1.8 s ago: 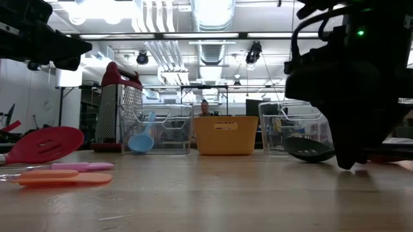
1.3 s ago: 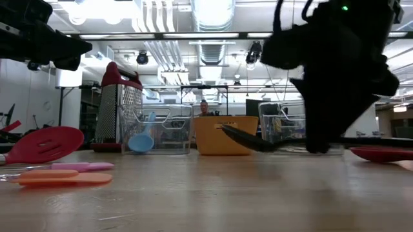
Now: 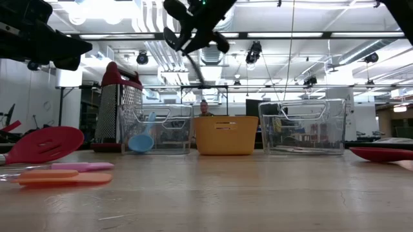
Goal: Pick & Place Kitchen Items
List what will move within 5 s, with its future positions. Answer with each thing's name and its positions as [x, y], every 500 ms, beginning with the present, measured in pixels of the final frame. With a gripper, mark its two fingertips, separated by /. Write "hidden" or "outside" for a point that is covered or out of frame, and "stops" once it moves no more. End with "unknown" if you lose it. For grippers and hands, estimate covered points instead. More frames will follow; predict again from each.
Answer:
black slotted spoon: [185, 55] [177, 73] [172, 101] [169, 118] [165, 131] stops
robot's right gripper: [177, 51]/[182, 54] [177, 65]/[181, 68] [169, 91]/[173, 93] [170, 102]/[176, 105] [169, 105]/[170, 105] [177, 92]/[177, 93] [218, 62]/[218, 62] [319, 78]/[321, 78] [396, 124]/[407, 119] outside outside

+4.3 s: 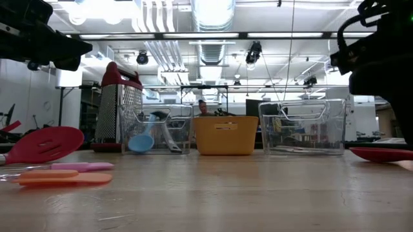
red silicone spoon: [395, 155] [395, 154] [391, 153] [369, 147] [309, 120] [250, 92] [205, 73] [184, 60] [173, 60] [173, 77] [174, 100]
robot's right gripper: outside outside outside [407, 166]/[410, 163] [311, 108]/[315, 109] [213, 69]/[217, 73] [180, 63]/[184, 66] [174, 49]/[177, 51] [175, 51]/[178, 53] [170, 71]/[173, 73] [169, 90]/[173, 92]

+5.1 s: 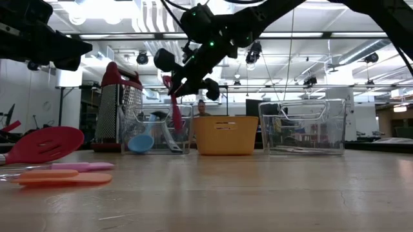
red silicone spoon: [174, 104] [176, 126] [177, 132] stops
robot's left gripper: [90, 54]/[88, 54] [90, 54]/[88, 54] [90, 54]/[88, 54] [90, 54]/[88, 54] [90, 54]/[88, 54] [90, 55]/[89, 54] [90, 54]/[88, 54] [90, 55]/[88, 54] [90, 54]/[89, 54] [90, 53]/[89, 52] [92, 23]/[91, 22]
robot's right gripper: [169, 93]/[173, 95] [169, 106]/[174, 108] [164, 103]/[165, 103] [154, 67]/[154, 67] [179, 28]/[179, 28] [246, 18]/[246, 18] [292, 33]/[292, 33] [318, 44]/[318, 45] [320, 41]/[320, 41] stops

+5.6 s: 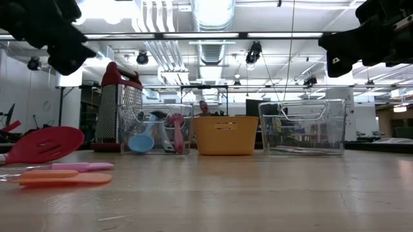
red slotted spoon with metal shaft: [34, 148] [34, 148] [34, 148] [33, 149] [33, 150] [37, 141] [48, 107] [82, 73] [122, 40] [149, 33] [157, 64]
robot's left gripper: [93, 62]/[85, 51] [32, 114]/[23, 105] [22, 135]/[13, 132] [48, 131]/[42, 132] [51, 142]/[47, 143] [59, 132]/[58, 132] [82, 87]/[81, 86] [117, 25]/[117, 24] outside outside [160, 35]/[161, 35]

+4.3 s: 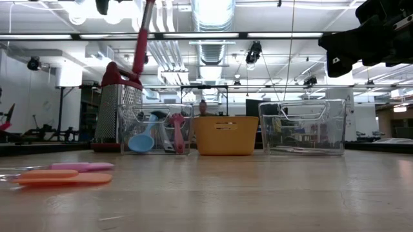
red slotted spoon with metal shaft: [146, 21] [154, 52] [161, 83] [163, 102] [162, 112] [159, 116] [157, 117] [166, 125] stops
clear plastic bin: [156, 130] [156, 130] [156, 130] [156, 130] [154, 129] [150, 129] [146, 128] stops
light blue spoon: [143, 136] [143, 136] [143, 136] [143, 136] [142, 136] [137, 136] [134, 137] stops
robot's left gripper: outside [157, 23]/[158, 23] [163, 51]/[165, 51] [167, 66]/[168, 65] [171, 81]/[172, 81] [172, 86]/[174, 85] [172, 87]/[174, 87] [170, 74]/[176, 71] [154, 40]/[155, 33] [124, 16]/[113, 5] [93, 48]/[75, 35]

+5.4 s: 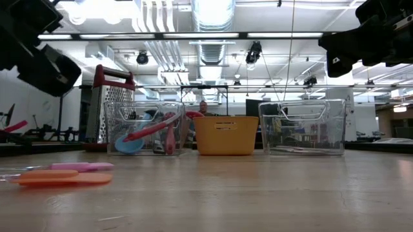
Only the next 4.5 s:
pink spatula with clear handle: [55, 168] [55, 168] [55, 168] [57, 166] [57, 163] [55, 160] [61, 138] [101, 94] [169, 63] [209, 70]
robot's left gripper: [58, 71]/[34, 57] [80, 84]/[53, 72] [97, 120]/[78, 118] [97, 157]/[80, 164] [97, 165]/[81, 176] [91, 169]/[83, 174] [103, 145]/[99, 147] [147, 82]/[146, 83] [209, 35]/[210, 32] [229, 57]/[230, 55]

